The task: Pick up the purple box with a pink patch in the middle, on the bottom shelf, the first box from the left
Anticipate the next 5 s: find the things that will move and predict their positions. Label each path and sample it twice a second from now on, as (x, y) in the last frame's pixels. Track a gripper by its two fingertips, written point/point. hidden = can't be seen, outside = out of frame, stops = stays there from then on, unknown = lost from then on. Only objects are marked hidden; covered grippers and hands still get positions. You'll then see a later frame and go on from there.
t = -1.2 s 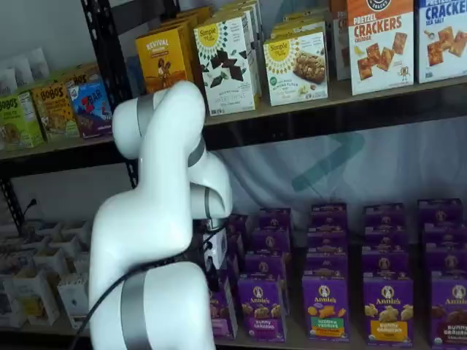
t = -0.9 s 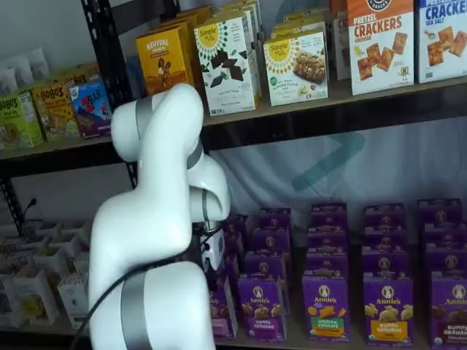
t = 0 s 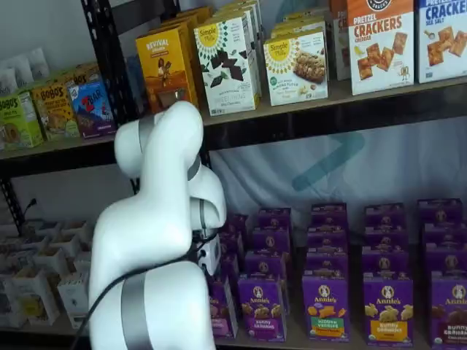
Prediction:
gripper: (209, 292)/(217, 272) (210, 298)/(218, 277) (211, 304)/(218, 284) (211, 304)/(217, 288) (210, 303)/(215, 290) (210, 303)/(215, 290) (211, 302)/(214, 292) (210, 302)/(214, 292) (209, 302)/(213, 293) (210, 300)/(214, 291) (212, 298)/(215, 288)

